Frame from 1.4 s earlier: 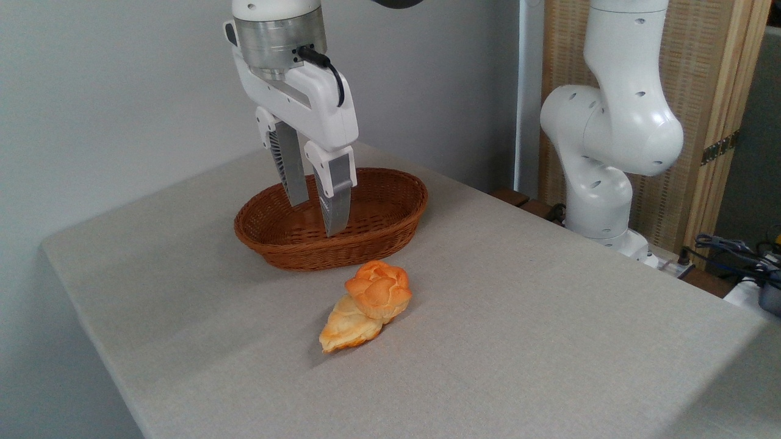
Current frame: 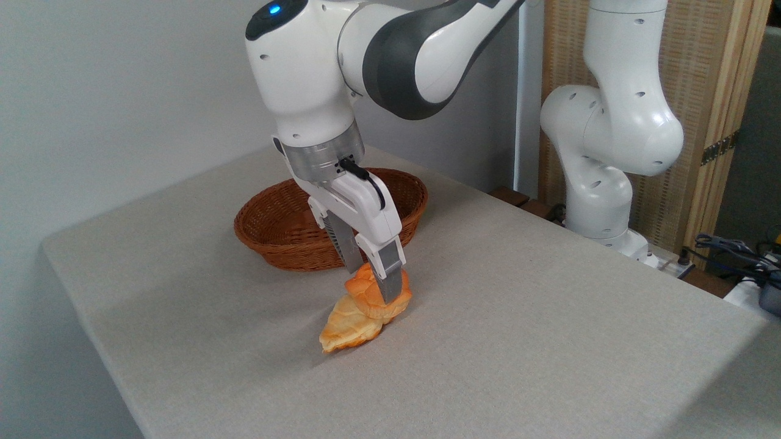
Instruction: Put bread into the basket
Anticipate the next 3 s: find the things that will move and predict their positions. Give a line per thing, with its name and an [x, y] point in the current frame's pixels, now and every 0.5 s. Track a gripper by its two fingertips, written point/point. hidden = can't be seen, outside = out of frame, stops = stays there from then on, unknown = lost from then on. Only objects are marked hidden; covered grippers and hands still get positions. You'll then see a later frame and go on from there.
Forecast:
round orange bread roll: [378, 291] [378, 291] [377, 293] [348, 252] [318, 211] [319, 219] [320, 226]
robot gripper: [358, 272]/[390, 300] [359, 274]/[392, 302] [369, 282]/[387, 295] [341, 241]/[356, 255] [314, 201]/[325, 215] stops

